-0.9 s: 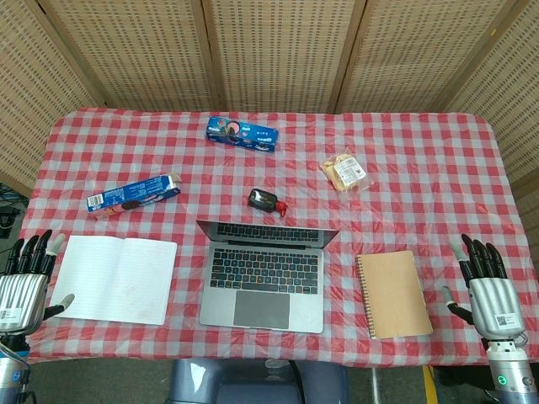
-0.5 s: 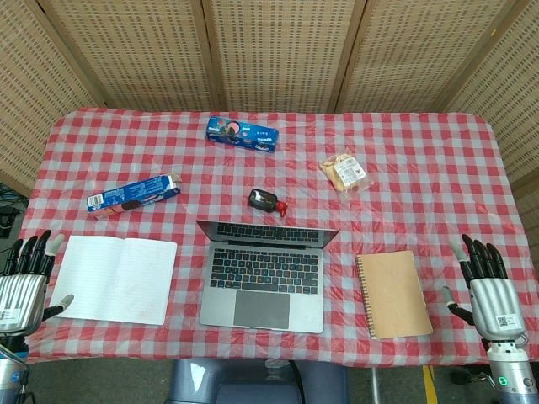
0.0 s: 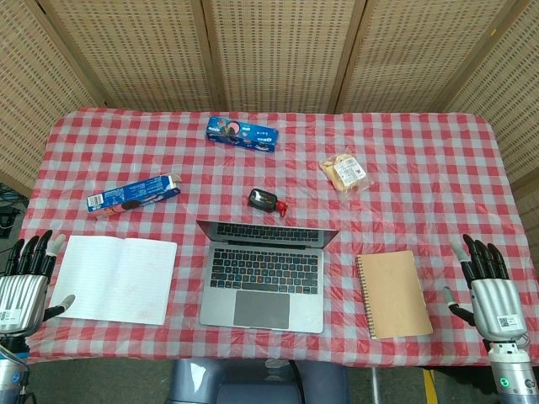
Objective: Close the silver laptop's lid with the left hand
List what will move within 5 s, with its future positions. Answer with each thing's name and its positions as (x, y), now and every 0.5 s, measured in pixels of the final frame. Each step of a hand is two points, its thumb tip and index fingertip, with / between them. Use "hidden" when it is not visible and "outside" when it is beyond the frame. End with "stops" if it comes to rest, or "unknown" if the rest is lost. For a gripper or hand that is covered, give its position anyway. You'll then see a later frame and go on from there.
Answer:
silver laptop: (264, 276) (264, 276) (264, 276) (264, 276) (264, 276) (264, 276) (264, 276) (264, 284) stops
left robot hand: (73, 296)/(64, 236) (77, 296)/(68, 235) (94, 270)/(115, 223) (136, 239)/(169, 198) (186, 224)/(221, 190) (220, 221)/(252, 198) (239, 223)/(266, 213) (249, 233)/(268, 236) (249, 250)/(266, 256) (246, 271)/(260, 278) (242, 291)/(255, 298)
right robot hand: (446, 288)/(452, 243) (445, 288)/(451, 243) (448, 286)/(454, 241) (453, 283)/(459, 239) (457, 281)/(465, 237) stops

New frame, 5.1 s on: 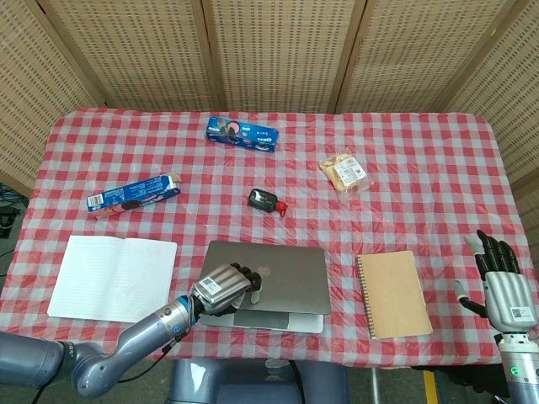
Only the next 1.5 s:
left robot hand: (242, 295)/(253, 302) (237, 311)/(248, 316) (232, 313)/(242, 318) (225, 283)/(252, 253)

